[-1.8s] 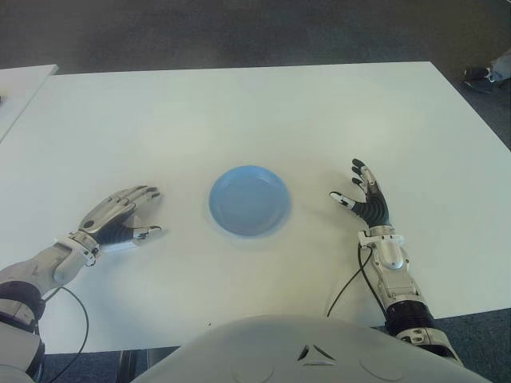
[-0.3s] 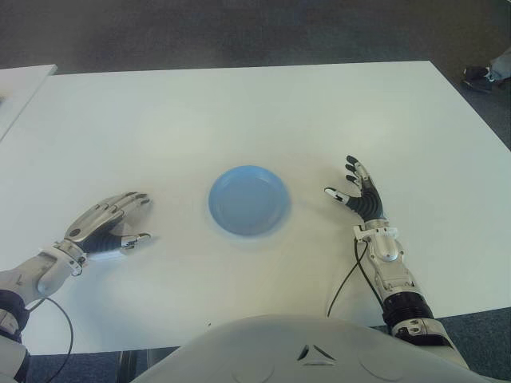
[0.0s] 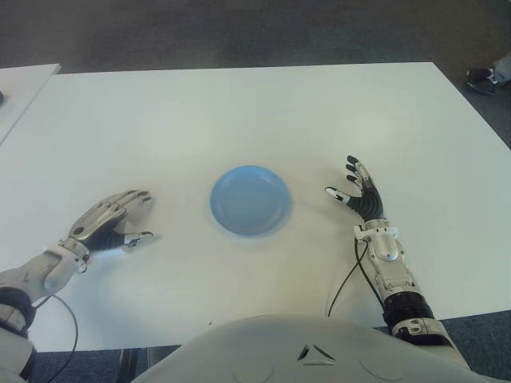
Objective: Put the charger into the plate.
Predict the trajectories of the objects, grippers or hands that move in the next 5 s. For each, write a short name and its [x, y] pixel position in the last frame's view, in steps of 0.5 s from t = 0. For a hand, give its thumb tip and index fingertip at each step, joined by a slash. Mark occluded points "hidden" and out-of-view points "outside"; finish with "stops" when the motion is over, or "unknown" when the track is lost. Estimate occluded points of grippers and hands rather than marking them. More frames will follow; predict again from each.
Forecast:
white charger: [107, 243] [138, 209] [153, 203] [156, 200] [167, 197] [174, 194] stops
left robot hand: [152, 235]/[151, 198] [176, 200]/[168, 166] [192, 199]/[186, 165] [194, 195]/[188, 163] [204, 191]/[198, 160] [211, 185]/[205, 153] [210, 175]/[204, 142] [203, 175]/[197, 140] [186, 190]/[182, 155] [169, 205]/[167, 170] [167, 216]/[163, 181]
right robot hand: [327, 189]/[348, 157] [324, 188]/[345, 156] [323, 184]/[343, 155] [322, 184]/[342, 154] [321, 183]/[341, 154] [320, 183]/[340, 153] [319, 182]/[337, 152] [317, 180]/[332, 151] [315, 179]/[330, 150] stops

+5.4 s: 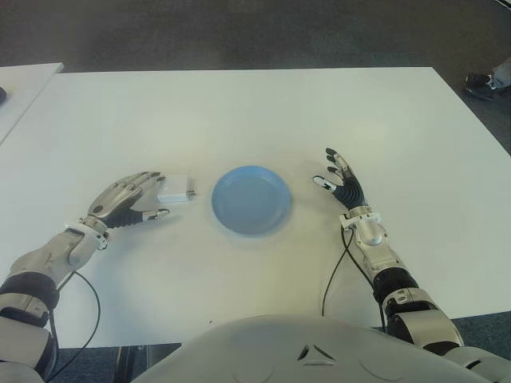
left robot hand: [168, 211]/[164, 178] [178, 207]/[175, 173] [178, 206]/[174, 171] [178, 204]/[173, 168] [177, 202]/[172, 166] [179, 199]/[173, 160] [180, 195]/[175, 155] [185, 191]/[180, 153] [193, 195]/[190, 164] [195, 201]/[193, 168] [195, 201]/[194, 168]

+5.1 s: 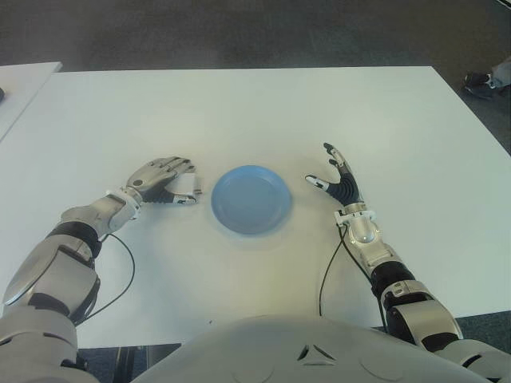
left robot hand: [196, 201]/[194, 168] [196, 201]/[194, 168] [194, 200]/[192, 170] [193, 200]/[189, 172] [189, 196]/[187, 170] [190, 191]/[186, 164] [191, 186]/[186, 158] [189, 186]/[185, 153] [186, 193]/[187, 146] [182, 201]/[183, 157] [180, 206]/[180, 164]

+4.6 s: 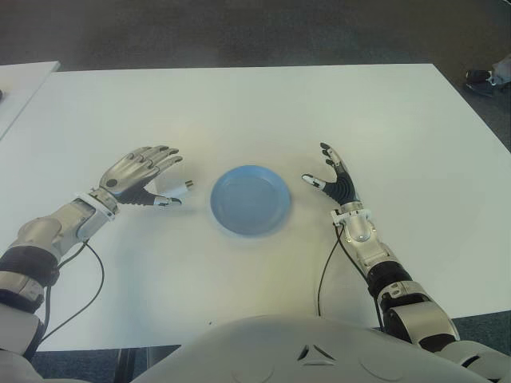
left robot hand: [181, 203]/[182, 159] [179, 206]/[179, 165] [176, 207]/[176, 167] [180, 202]/[174, 165] [184, 197]/[172, 163] [186, 195]/[173, 161] [188, 193]/[173, 159] [189, 193]/[174, 158] [189, 192]/[174, 157] [190, 197]/[175, 162] [191, 198]/[175, 164]

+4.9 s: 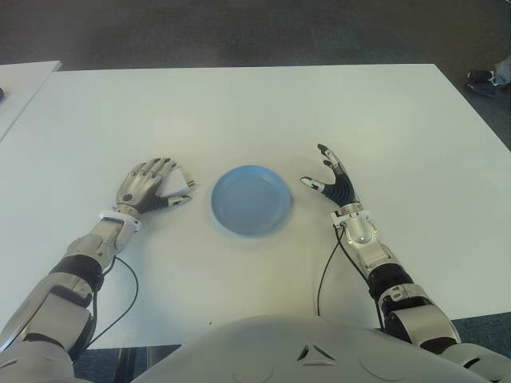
white charger: [173, 184] [173, 184] [173, 184] [174, 184] [174, 184] [175, 184] [177, 180] [192, 157] [208, 168] [229, 185] [248, 202]
left robot hand: [191, 198]/[175, 164] [191, 198]/[175, 164] [191, 198]/[176, 165] [190, 197]/[174, 167] [190, 195]/[172, 168] [189, 194]/[170, 169] [192, 192]/[173, 166] [209, 175]/[190, 141] [222, 186]/[206, 151] [242, 202]/[229, 166] [261, 220]/[251, 182]

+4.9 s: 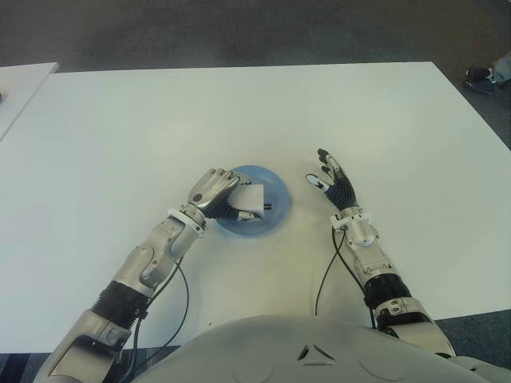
white charger: [248, 200] [252, 208] [255, 216] [259, 224] [254, 215] stops
left robot hand: [260, 219]/[249, 181] [264, 226]/[257, 185] [267, 233]/[266, 189] [271, 240]/[274, 192] [260, 232]/[265, 183] [255, 218]/[259, 166] [233, 185]/[229, 136] [206, 164]/[198, 128] [195, 162]/[186, 142] [193, 163]/[185, 145] [192, 164]/[184, 148]

